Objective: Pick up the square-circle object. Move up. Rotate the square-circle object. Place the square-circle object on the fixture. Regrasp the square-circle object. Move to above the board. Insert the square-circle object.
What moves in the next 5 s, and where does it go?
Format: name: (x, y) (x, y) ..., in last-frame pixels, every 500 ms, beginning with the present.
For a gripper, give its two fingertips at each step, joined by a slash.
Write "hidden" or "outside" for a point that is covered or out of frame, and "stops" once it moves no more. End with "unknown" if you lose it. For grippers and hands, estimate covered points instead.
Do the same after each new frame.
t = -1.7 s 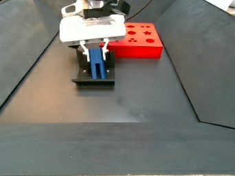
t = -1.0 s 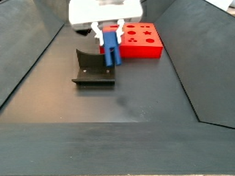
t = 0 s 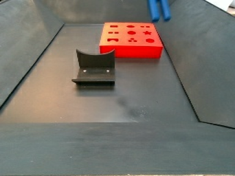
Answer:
blue two-pronged square-circle object: (157, 0) (153, 2) (151, 4) (153, 4) stops

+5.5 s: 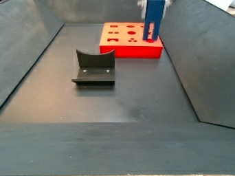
blue two-pronged square-circle object: (153, 18) (150, 38) (147, 54) (146, 59) stops
gripper: (160, 17)/(145, 17) (155, 38)/(142, 38) (152, 53)/(140, 53) (158, 54)/(132, 54) (163, 36)/(135, 35) (162, 35)/(137, 39) (158, 33)/(140, 41) (154, 32)/(144, 42) (149, 32)/(150, 43) (145, 32)/(155, 43) (140, 32)/(160, 42)

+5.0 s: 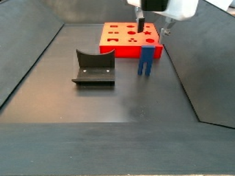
blue two-pronged square-circle object: (146, 60) (146, 60) (146, 60) (146, 60) (146, 60) (148, 51) (151, 37) (155, 22) hidden hidden hidden
gripper: (140, 32)/(160, 42) (137, 33)/(163, 41) (135, 35)/(164, 39) (135, 37)/(164, 37) (135, 47)/(162, 47) (141, 58)/(152, 58) (143, 44)/(156, 45) (146, 25)/(160, 25) outside outside outside

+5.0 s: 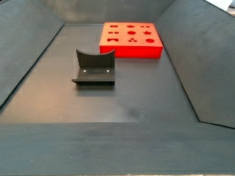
blue two-pronged square-circle object: hidden hidden hidden hidden hidden (139, 0) (141, 4) (145, 9) (148, 13) (148, 14) (145, 19)
gripper: outside outside outside outside outside outside (135, 1)/(144, 1) (139, 8)/(148, 8) (143, 11)/(151, 11) (143, 12)/(151, 12) (140, 18)/(148, 18)

